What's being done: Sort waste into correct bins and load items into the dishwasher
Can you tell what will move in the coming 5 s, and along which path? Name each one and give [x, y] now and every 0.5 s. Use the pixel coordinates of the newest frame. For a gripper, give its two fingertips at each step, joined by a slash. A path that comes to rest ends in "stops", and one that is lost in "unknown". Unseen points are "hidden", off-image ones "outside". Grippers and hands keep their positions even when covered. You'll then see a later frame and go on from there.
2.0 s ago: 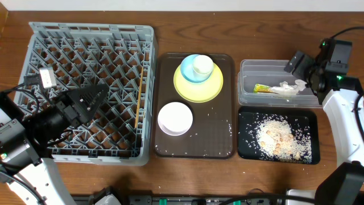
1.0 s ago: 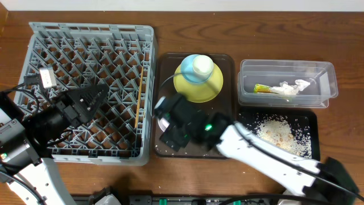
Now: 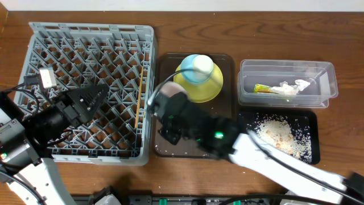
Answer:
pale pink bowl: [172, 96] [115, 104] [104, 125] [98, 133] [106, 119] [116, 134] stops
white cup: [202, 67] [202, 67] [202, 67] [202, 67] [202, 67] [202, 67] [202, 67] [202, 67] hidden hidden [160, 45]
robot's right gripper: [157, 117]/[157, 117] [109, 119]/[109, 119] [104, 134]/[104, 134] [97, 138]/[97, 138] [112, 125]/[114, 122] [128, 117]/[128, 115] [159, 63]/[163, 68] [187, 64]/[196, 61] [195, 72]/[201, 69] [202, 72]/[202, 72] [159, 57]/[159, 57]

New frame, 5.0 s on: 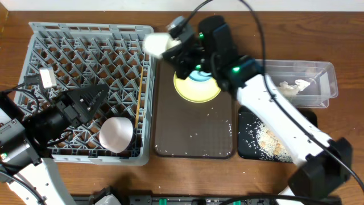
white cup: [160, 45] [107, 100] [107, 106] [112, 94] [113, 93] [115, 93] [115, 87] [111, 82] [111, 82] [110, 80] [112, 83]
robot's right gripper: [159, 57]/[159, 57] [110, 107]/[110, 107] [113, 111]/[113, 111] [117, 99]/[117, 99] [119, 99]/[119, 99] [122, 98]/[122, 98] [133, 90]/[133, 90] [139, 90]/[139, 90] [128, 78]/[128, 78] [110, 94]/[115, 87] [108, 98]/[108, 98]

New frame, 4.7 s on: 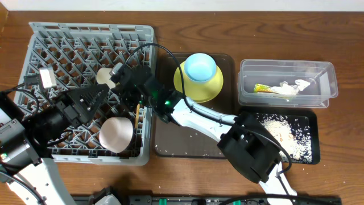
white cup: [109, 80] [115, 85] [120, 91] [131, 95] stops
light blue bowl: [200, 68] [200, 68] [200, 68] [200, 68] hidden [201, 67] [195, 65] [161, 62] [127, 59] [126, 60] [134, 62]
robot's right gripper: [113, 90]/[113, 90] [107, 107]/[107, 107] [128, 102]/[128, 102] [145, 89]/[150, 87] [178, 71]/[191, 64] [191, 78]/[198, 74] [188, 74]/[188, 74] [142, 16]/[142, 16] [120, 59]/[120, 59] [126, 63]/[128, 63] [144, 48]/[147, 48]

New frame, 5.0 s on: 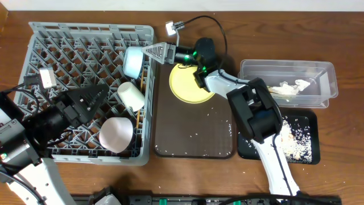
yellow plate: [194, 81] [194, 81] [194, 81] [194, 81] [195, 81] [198, 81] [180, 69] [121, 27] [117, 44] [114, 62] [107, 62]
robot's right gripper: [143, 48]/[146, 48] [166, 38]/[173, 47] [185, 74]/[207, 70] [167, 103]/[186, 88] [168, 104]/[186, 89] [182, 100]/[182, 100] [166, 76]/[166, 76] [121, 36]/[121, 36] [116, 65]/[116, 65] [109, 66]/[112, 67] [103, 53]/[115, 53]

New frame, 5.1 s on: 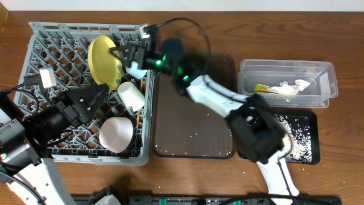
robot's left gripper: [95, 84]/[106, 87] [95, 84]/[106, 87] [95, 84]/[106, 87] [95, 84]/[106, 87] [95, 84]/[106, 87] [95, 84]/[106, 87] [95, 84]/[106, 87] [95, 84]/[106, 87] [95, 84]/[106, 87] [95, 84]/[106, 86] [107, 93]/[135, 98]
robot's right gripper: [113, 49]/[127, 51] [209, 46]/[237, 43] [231, 60]/[260, 56] [239, 59]/[269, 52] [295, 64]/[344, 50] [300, 119]/[351, 113] [271, 112]/[308, 108] [261, 119]/[293, 114] stops

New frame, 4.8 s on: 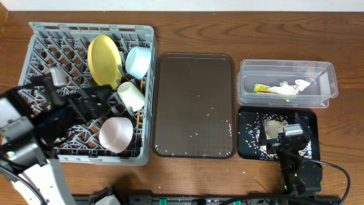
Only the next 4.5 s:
robot's left gripper: [91, 90]/[110, 87] [108, 87]/[142, 100] [107, 105]/[137, 111] [110, 112]/[137, 115] [108, 115]/[135, 117] stops

